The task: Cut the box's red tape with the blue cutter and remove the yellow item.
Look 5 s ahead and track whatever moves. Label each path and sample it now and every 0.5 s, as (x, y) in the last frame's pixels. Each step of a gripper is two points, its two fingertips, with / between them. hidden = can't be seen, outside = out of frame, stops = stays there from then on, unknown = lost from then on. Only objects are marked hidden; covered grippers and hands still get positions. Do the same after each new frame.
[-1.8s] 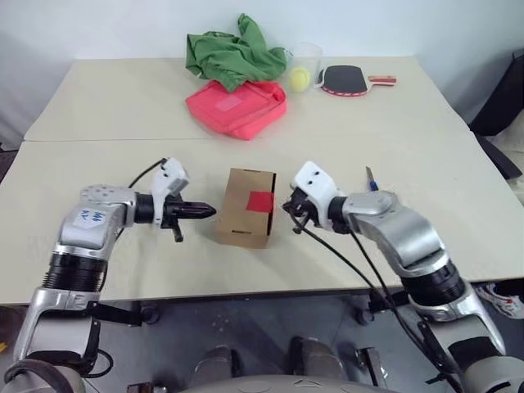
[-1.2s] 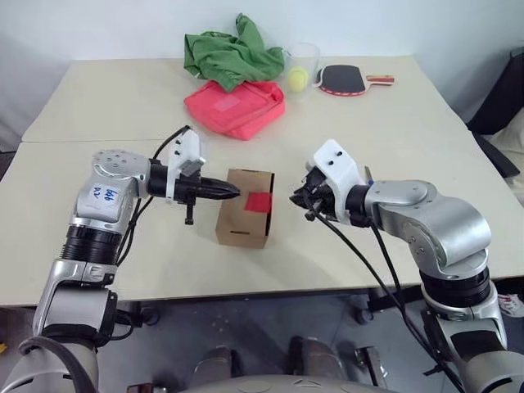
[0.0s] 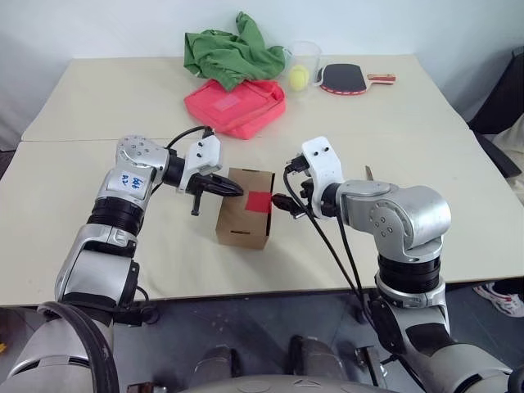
cardboard box with red tape: (246, 208) (244, 208) (244, 208) (247, 208) (249, 209) (253, 210) stops
left gripper: (244, 194)/(242, 192) (244, 194)/(242, 192) (244, 194)/(242, 192) (244, 196)/(242, 193) (244, 197)/(242, 195) (244, 203)/(243, 201) (241, 208)/(239, 205) (231, 207)/(229, 205) stops
right gripper: (271, 199)/(273, 196) (269, 205)/(270, 203) (262, 203)/(264, 201) (269, 207)/(270, 205) (276, 212)/(277, 209) (281, 220)/(283, 218) (287, 234)/(289, 231) (285, 235)/(287, 233) (301, 217)/(303, 214) (282, 211)/(284, 209) (268, 219)/(269, 217)

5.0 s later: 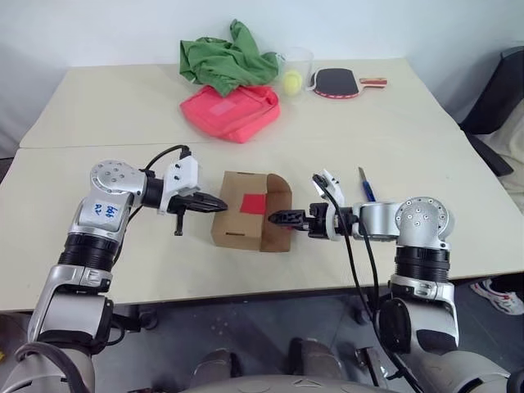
cardboard box with red tape: (254, 212) (250, 213) (247, 213) (249, 211) (254, 206) (257, 190) (248, 185) (236, 188) (233, 186) (242, 182) (250, 185)
left gripper: (228, 208)/(226, 205) (224, 210)/(223, 207) (224, 210)/(222, 207) (225, 209)/(224, 206) (226, 206)/(224, 204) (226, 207)/(224, 205) (227, 228)/(225, 225) (201, 206)/(200, 203) (193, 191)/(192, 188) (215, 179)/(214, 176) (232, 193)/(231, 190)
right gripper: (268, 219)/(269, 217) (264, 217)/(266, 215) (263, 233)/(265, 232) (265, 231)/(268, 229) (271, 225)/(273, 223) (278, 198)/(281, 196) (264, 188)/(266, 186) (254, 196)/(256, 193) (249, 187)/(251, 185) (256, 182)/(258, 180) (268, 185)/(270, 183)

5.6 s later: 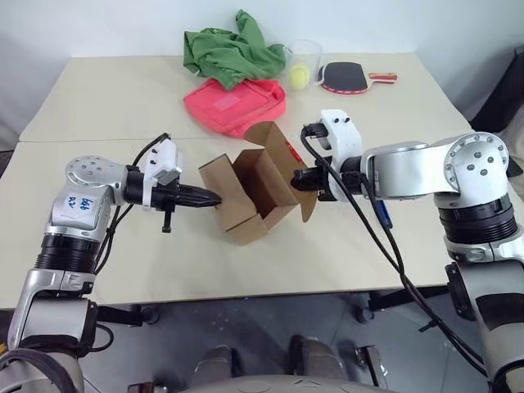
cardboard box with red tape: (259, 183) (262, 182) (272, 191) (273, 205) (276, 215) (283, 210) (294, 204) (292, 209) stops
yellow and white plush toy: hidden (242, 209) (237, 213) (244, 221) (251, 226) (255, 226) (262, 228) (268, 233) stops
left gripper: (222, 201)/(220, 198) (217, 205)/(215, 202) (210, 216)/(209, 214) (224, 226)/(222, 223) (227, 222)/(225, 220) (225, 223)/(224, 221) (223, 224)/(221, 222) (223, 224)/(221, 222) (220, 216)/(218, 213) (217, 208)/(216, 205) (249, 196)/(248, 187)
right gripper: (290, 183)/(292, 181) (284, 184)/(287, 183) (308, 196)/(310, 195) (307, 218)/(309, 215) (303, 232)/(305, 230) (297, 222)/(300, 220) (312, 209)/(315, 208) (312, 212)/(315, 210) (326, 202)/(335, 187) (340, 193)/(355, 164) (341, 243)/(342, 197)

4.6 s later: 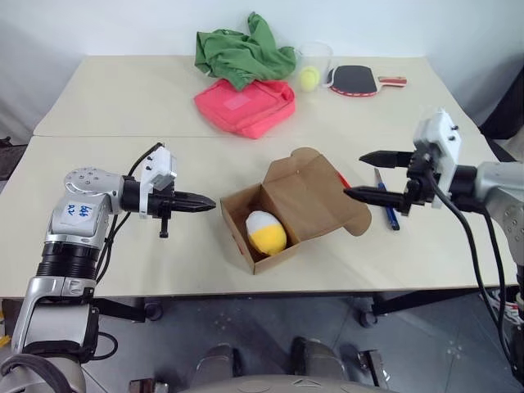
cardboard box with red tape: (292, 209) (293, 209) (297, 209) (296, 206) (293, 202) (288, 204) (284, 205) (282, 206) stops
yellow and white plush toy: (266, 233) (267, 232) (270, 232) (271, 232) (271, 232) (274, 212) (266, 169) (201, 170) (157, 197) (151, 209) (140, 204)
left gripper: (216, 206)/(215, 203) (255, 196)/(254, 183) (256, 231)/(258, 200) (261, 242)/(266, 212) (269, 246)/(276, 221) (276, 218)/(280, 201) (270, 171)/(270, 159) (208, 171)/(205, 162) (164, 197)/(160, 190) (157, 208)/(150, 200) (152, 194)/(131, 180)
right gripper: (343, 191)/(359, 159) (339, 240)/(341, 194) (344, 247)/(347, 203) (351, 252)/(358, 208) (357, 255)/(369, 211) (362, 243)/(375, 199) (358, 224)/(371, 179) (337, 203)/(345, 159) (312, 185)/(317, 143) (301, 172)/(305, 134) (315, 166)/(320, 129)

